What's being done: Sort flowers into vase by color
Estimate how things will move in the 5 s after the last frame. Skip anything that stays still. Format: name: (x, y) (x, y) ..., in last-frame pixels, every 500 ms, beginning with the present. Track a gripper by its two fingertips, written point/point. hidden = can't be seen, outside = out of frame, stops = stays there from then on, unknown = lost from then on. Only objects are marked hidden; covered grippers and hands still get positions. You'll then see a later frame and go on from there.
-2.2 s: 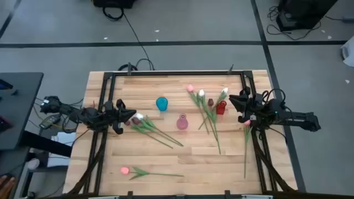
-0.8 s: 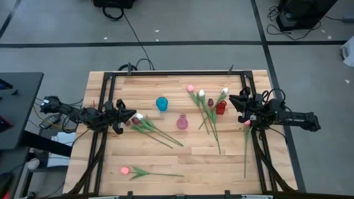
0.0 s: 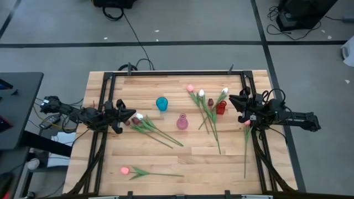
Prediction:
dark purple tulip: (214, 123) (214, 123) (214, 123) (214, 123) (214, 123) (214, 123) (213, 122) (211, 120) (206, 115) (190, 104) (180, 99)
robot's left gripper: (136, 111)/(136, 112) (129, 105)/(129, 106) (127, 105)/(127, 106) (144, 106)/(144, 106) (146, 107)/(146, 107) (145, 104)/(146, 106) (146, 106)/(147, 109) (147, 110)/(148, 113) (149, 113)/(149, 116) (146, 103)/(148, 106) (147, 103)/(148, 106)
robot's right gripper: (229, 98)/(229, 96) (236, 94)/(235, 92) (237, 88)/(236, 86) (213, 105)/(214, 103) (213, 126)/(215, 125) (213, 127)/(218, 123) (213, 128)/(218, 124) (213, 126)/(214, 126) (209, 117)/(209, 117) (187, 106)/(187, 106) (178, 103)/(178, 103)

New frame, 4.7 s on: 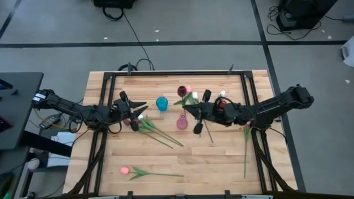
dark purple tulip: (183, 99) (178, 98) (182, 102) (190, 106) stops
pink tulip: (246, 143) (246, 143) (246, 143) (246, 143) (246, 143) (246, 143) (246, 143) (246, 143) (244, 142) (235, 140) (208, 127)
robot's right gripper: (182, 106)/(182, 105) (177, 104)/(177, 104) (180, 109)/(181, 106) (196, 119)/(198, 113) (207, 128)/(211, 123) (233, 145)/(238, 142) (240, 151)/(246, 149) (244, 149)/(249, 148) (245, 150)/(246, 150) (240, 150)/(240, 150) (206, 140)/(206, 140)

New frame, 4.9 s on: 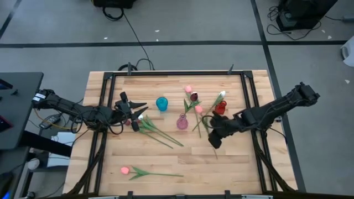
pink tulip: (206, 129) (214, 119) (225, 91) (230, 78) (230, 78) (227, 87) (223, 97) (221, 100) stops
robot's right gripper: (208, 137)/(208, 137) (217, 127)/(217, 126) (224, 92)/(224, 92) (226, 87)/(227, 87) (227, 87)/(227, 87) (227, 90)/(227, 90) (228, 107)/(232, 103) (232, 94)/(237, 91) (224, 79)/(227, 77) (204, 86)/(207, 83) (196, 99)/(200, 94)

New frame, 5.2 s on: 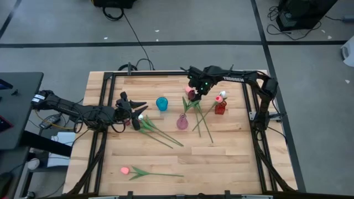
white tulip: (202, 114) (202, 114) (203, 116) (204, 115) (204, 113) (202, 109) (191, 96) (179, 83) (171, 78) (164, 75) (163, 81)
robot's right gripper: (195, 101)/(200, 96) (200, 110)/(204, 105) (201, 113)/(205, 108) (201, 116)/(204, 111) (201, 114)/(203, 111) (202, 111)/(202, 111) (195, 100)/(196, 100) (177, 83)/(178, 83) (165, 78)/(165, 77) (162, 79)/(162, 78) (163, 87)/(163, 84)

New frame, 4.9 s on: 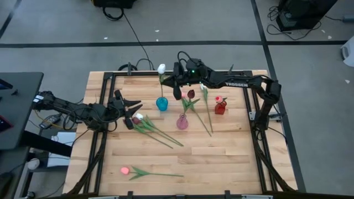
pink tulip: (220, 102) (220, 102) (220, 102) (220, 102) (220, 102) (220, 102) (220, 102) (221, 99) (224, 90) stops
white tulip: (161, 80) (171, 86) stops
white tulip: (207, 103) (207, 103) (207, 103) (207, 103) (207, 103) (207, 103) (207, 103) (205, 101) (191, 86) (180, 61) (175, 59)
robot's right gripper: (161, 84)/(161, 83) (172, 90)/(172, 85) (182, 75)/(183, 70) (204, 67)/(208, 62) (207, 85)/(211, 82) (206, 102)/(210, 98) (205, 106)/(210, 102) (207, 104)/(208, 104) (191, 91)/(191, 91) (178, 64)/(178, 64) (173, 58)/(173, 58)

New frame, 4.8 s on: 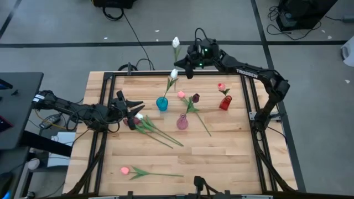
white tulip: (176, 58) (174, 61) (171, 65) (169, 68) (166, 81) (165, 84) (166, 85) (157, 86) (152, 83) (151, 82) (157, 86)
robot's left gripper: (143, 102)/(145, 106) (143, 102)/(145, 105) (142, 98)/(143, 101) (151, 96)/(152, 99) (161, 89)/(164, 95) (167, 88)/(169, 93) (168, 90)/(168, 91) (160, 94)/(160, 94) (157, 89)/(157, 90) (159, 91)/(159, 91) (162, 95)/(162, 95)
robot's right gripper: (174, 64)/(174, 64) (172, 55)/(172, 55) (173, 56)/(173, 55) (166, 75)/(166, 74) (165, 88)/(165, 87) (165, 89)/(165, 88) (168, 94)/(168, 89) (186, 92)/(187, 85) (186, 103)/(186, 96) (187, 115)/(189, 108) (194, 129)/(196, 123)

